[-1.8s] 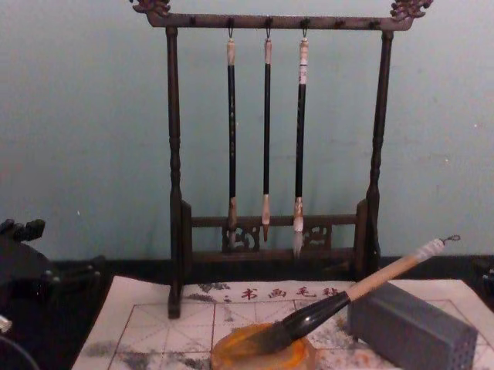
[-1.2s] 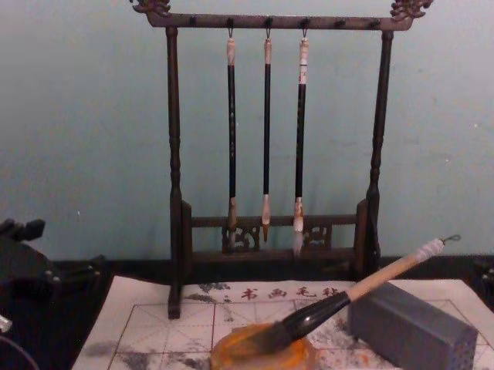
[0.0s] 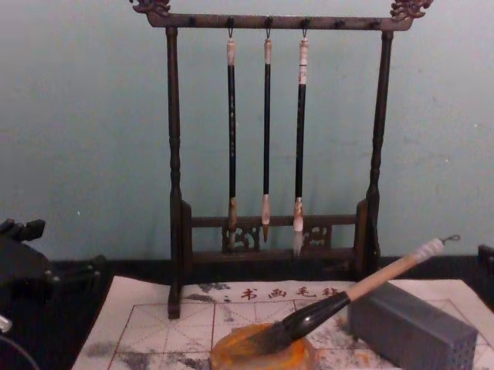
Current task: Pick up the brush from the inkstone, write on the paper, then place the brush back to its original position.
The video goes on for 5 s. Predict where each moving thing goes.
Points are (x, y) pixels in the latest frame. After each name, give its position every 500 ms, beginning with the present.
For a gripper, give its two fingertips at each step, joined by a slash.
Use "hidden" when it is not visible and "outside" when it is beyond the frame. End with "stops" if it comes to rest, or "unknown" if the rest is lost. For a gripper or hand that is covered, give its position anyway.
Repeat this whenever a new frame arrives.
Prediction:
robot's right gripper: (485, 250)/outside (464, 241)/outside (440, 234)/(477, 269) (409, 226)/(442, 264) (404, 221)/(433, 263) (408, 224)/(433, 271) (408, 223)/(434, 270) (408, 223)/(433, 270) (408, 225)/(432, 269) (413, 235)/(426, 259) (419, 243)/(424, 253)

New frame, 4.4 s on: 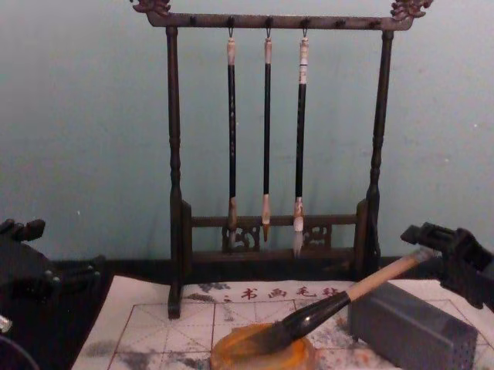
large calligraphy brush with wooden handle: (333, 303) (333, 303) (333, 303) (333, 296) (333, 285) (338, 273) (349, 266) (355, 276) (360, 299) (366, 324) (368, 345)
robot's right gripper: (412, 233)/(428, 261) (419, 243)/(424, 253) (419, 243)/(424, 253) (418, 238)/(423, 248) (419, 224)/(424, 234) (428, 201)/(432, 212) (447, 181)/(451, 192) (445, 185)/(449, 195) (435, 197)/(438, 207) (432, 205)/(435, 213) (430, 218)/(432, 225)

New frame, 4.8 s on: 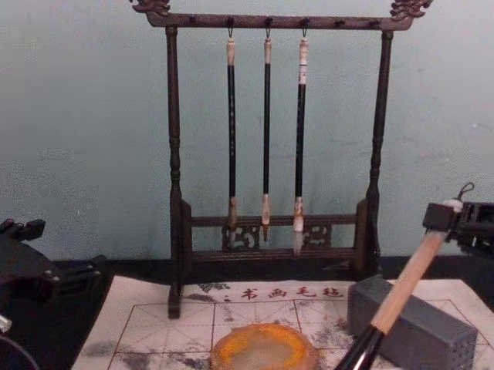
large calligraphy brush with wooden handle: (371, 340) (364, 351) (357, 363) (351, 368) (350, 368) (356, 368) (366, 367) (378, 356) (388, 332) (388, 304) (381, 296)
robot's right gripper: (430, 214)/(433, 222) (429, 222)/(430, 230) (412, 232)/(413, 240) (392, 247)/(394, 253) (390, 255)/(392, 260) (398, 246)/(401, 252) (408, 241)/(411, 247) (421, 236)/(425, 242) (438, 217)/(442, 224) (445, 193)/(449, 201) (441, 192)/(445, 200)

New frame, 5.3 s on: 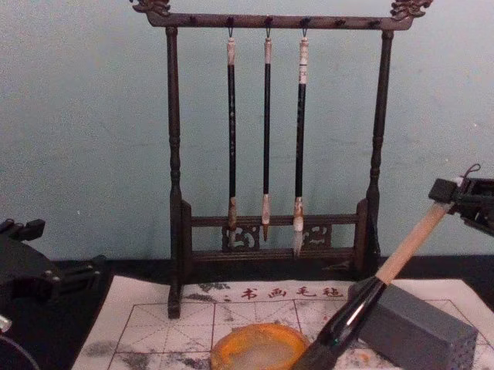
large calligraphy brush with wooden handle: (374, 291) (354, 282) (342, 282) (335, 290) (332, 299) (332, 304) (333, 308) stops
robot's right gripper: (438, 188)/(441, 197) (432, 187)/(437, 197) (425, 197)/(431, 207) (420, 212)/(426, 221) (414, 224)/(420, 234) (414, 234)/(420, 244) (418, 247)/(424, 257) (420, 251)/(426, 261) (419, 251)/(426, 262) (411, 239)/(432, 272) (407, 232)/(437, 279)

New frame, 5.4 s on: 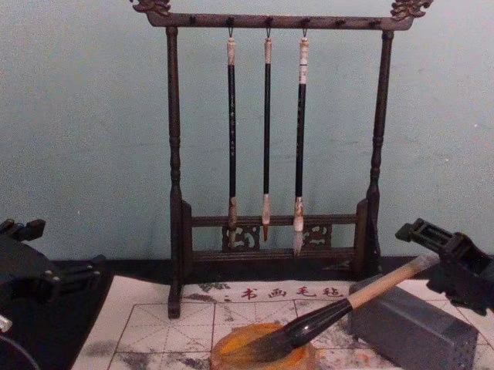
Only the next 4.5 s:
robot's right gripper: (407, 232)/(437, 279) (432, 204)/(466, 248) (461, 225)/outside (467, 268)/outside stops

